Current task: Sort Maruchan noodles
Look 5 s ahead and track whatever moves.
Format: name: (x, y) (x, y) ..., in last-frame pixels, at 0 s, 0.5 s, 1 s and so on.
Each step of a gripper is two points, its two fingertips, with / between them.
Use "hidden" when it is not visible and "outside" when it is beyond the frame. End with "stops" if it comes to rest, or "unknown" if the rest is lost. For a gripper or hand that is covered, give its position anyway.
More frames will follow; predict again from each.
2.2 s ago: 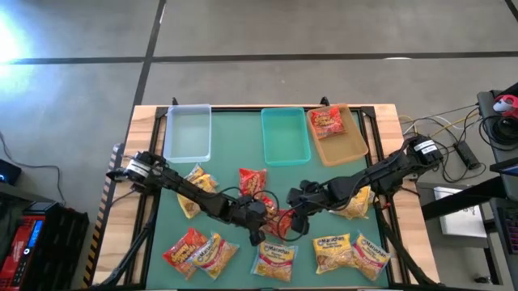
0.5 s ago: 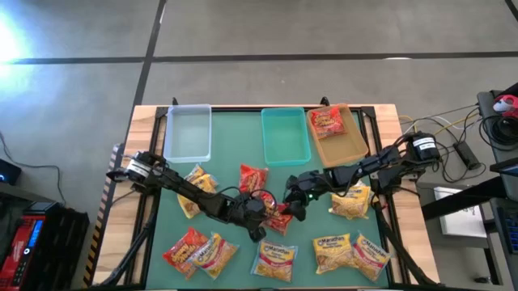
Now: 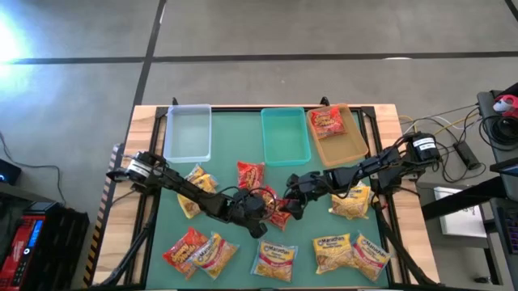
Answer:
red Maruchan noodle packet: (274, 209) (277, 209) (282, 210) (283, 209) (288, 198) (299, 174) (320, 138) (327, 131) (330, 131) (331, 132) (333, 135)
robot's left gripper: (266, 211)/(266, 211) (272, 212)/(272, 212) (277, 215)/(277, 215) (275, 210)/(275, 210) (271, 200)/(271, 200) (272, 195)/(272, 195) (272, 195)/(272, 195) (272, 193)/(272, 193) (270, 192)/(270, 192) stops
robot's right gripper: (279, 209)/(283, 200) (281, 210)/(285, 202) (286, 210)/(288, 204) (286, 209)/(287, 207) (292, 196)/(292, 195) (301, 172)/(301, 172) (329, 130)/(329, 130) (332, 129)/(332, 128) (332, 130)/(332, 130) (331, 126)/(331, 123) (333, 122)/(335, 116)

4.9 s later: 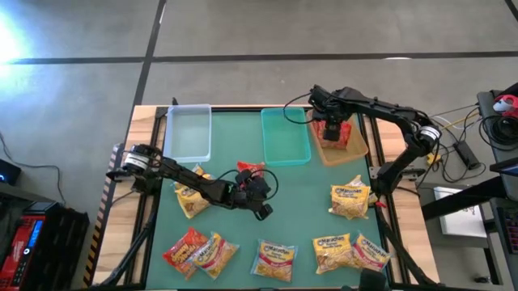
pink and yellow Maruchan noodle packet: (274, 260) (274, 260) (274, 260) (274, 260) (274, 260) (274, 260) (274, 256) (275, 239) (277, 215) (279, 202) (277, 202)
robot's left gripper: (270, 189)/(270, 189) (268, 187)/(268, 187) (244, 207)/(244, 207) (256, 243)/(256, 243) (262, 260)/(262, 260) (261, 269)/(261, 269) (264, 260)/(264, 260) (269, 240)/(269, 240) (271, 211)/(271, 211) (274, 199)/(274, 199) (279, 208)/(279, 208)
robot's right gripper: (333, 123)/(334, 117) (326, 130)/(328, 126) (300, 170)/(302, 164) (289, 225)/(288, 220) (291, 248)/(290, 242) (293, 273)/(291, 267) (288, 273)/(287, 267) (285, 248)/(285, 242) (286, 217)/(286, 211) (292, 201)/(293, 195) (289, 186)/(291, 180)

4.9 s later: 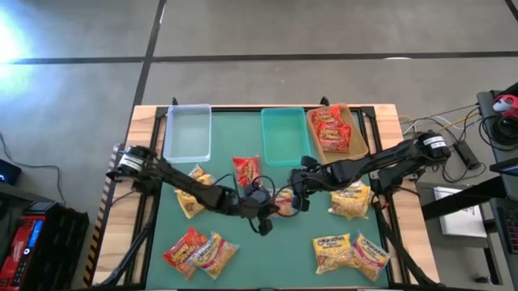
robot's left gripper: (279, 208)/(279, 208) (274, 215)/(274, 215) (263, 215)/(263, 215) (273, 216)/(273, 216) (268, 215)/(268, 215) (266, 217)/(266, 217) (265, 216)/(265, 216) (266, 215)/(266, 215) (265, 213)/(265, 213) stops

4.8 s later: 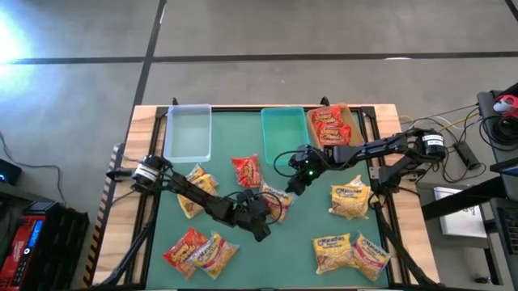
pink and yellow Maruchan noodle packet: (275, 202) (275, 202) (274, 202) (272, 201) (272, 200) (272, 199) (276, 185) (282, 162) (287, 129) (287, 120) (283, 116)
robot's left gripper: (265, 211)/(265, 211) (265, 210)/(265, 210) (265, 209)/(265, 209) (264, 207)/(264, 207) (264, 206)/(264, 206) (260, 209)/(260, 209) (258, 208)/(258, 208) (258, 195)/(258, 195) (254, 178)/(254, 178) (250, 168)/(250, 168) (246, 170)/(246, 170)
robot's right gripper: (286, 191)/(288, 187) (283, 194)/(289, 189) (278, 198)/(282, 194) (277, 203)/(281, 199) (276, 201)/(278, 199) (278, 201)/(278, 200) (283, 199)/(283, 198) (288, 178)/(288, 177) (296, 128)/(296, 127) (295, 121)/(295, 120) (290, 117)/(290, 113)

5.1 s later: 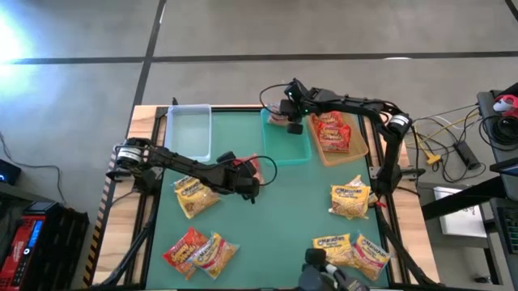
red Maruchan noodle packet: (248, 171) (248, 171) (248, 171) (248, 171) (248, 171) (247, 172) (249, 176) (254, 189) (258, 194) stops
pink and yellow Maruchan noodle packet: (282, 116) (281, 116) (281, 116) (281, 116) (281, 116) (281, 116) (282, 118) (286, 133) (282, 159) (281, 159) (281, 153)
teal plastic bin: (286, 136) (286, 136) (286, 136) (286, 136) (286, 136) (286, 136) (286, 137) (285, 143) (281, 150) (281, 148) (280, 143)
robot's left gripper: (245, 170)/(245, 170) (245, 170)/(245, 170) (239, 170)/(242, 176) (232, 173)/(237, 179) (235, 172)/(241, 176) (234, 168)/(240, 171) (240, 178)/(245, 181) (249, 193)/(253, 197) (247, 196)/(250, 201) (241, 195)/(244, 200) (241, 192)/(245, 198)
robot's right gripper: (289, 116)/(289, 112) (290, 112)/(293, 107) (276, 141)/(277, 136) (266, 172)/(266, 168) (263, 172)/(263, 169) (264, 173)/(264, 171) (260, 177)/(261, 175) (261, 196)/(261, 193) (270, 194)/(270, 191) (282, 186)/(283, 183) (279, 165)/(280, 162)

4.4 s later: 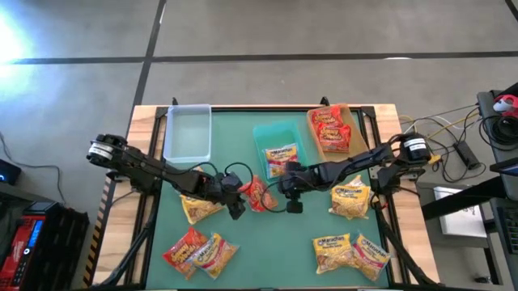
red Maruchan noodle packet: (258, 194) (258, 195) (258, 196) (257, 197) (263, 204) stops
pink and yellow Maruchan noodle packet: (282, 160) (281, 154) (280, 149) (279, 143) stops
teal plastic bin: (281, 150) (280, 144) (280, 139) (279, 133) stops
robot's left gripper: (241, 195)/(244, 201) (241, 192)/(245, 198) (240, 199)/(243, 205) (240, 191)/(244, 196) (253, 191)/(256, 198) (254, 219)/(256, 226) (245, 204)/(248, 210) (251, 188)/(254, 195) (261, 203)/(263, 211) (261, 214)/(264, 220) (252, 208)/(255, 214)
robot's right gripper: (281, 191)/(281, 188) (279, 167)/(280, 165) (272, 187)/(272, 184) (271, 199)/(271, 197) (265, 215)/(264, 212) (272, 193)/(272, 190) (276, 207)/(276, 204) (263, 223)/(263, 220) (274, 213)/(274, 210) (275, 194)/(275, 191) (278, 211)/(278, 209)

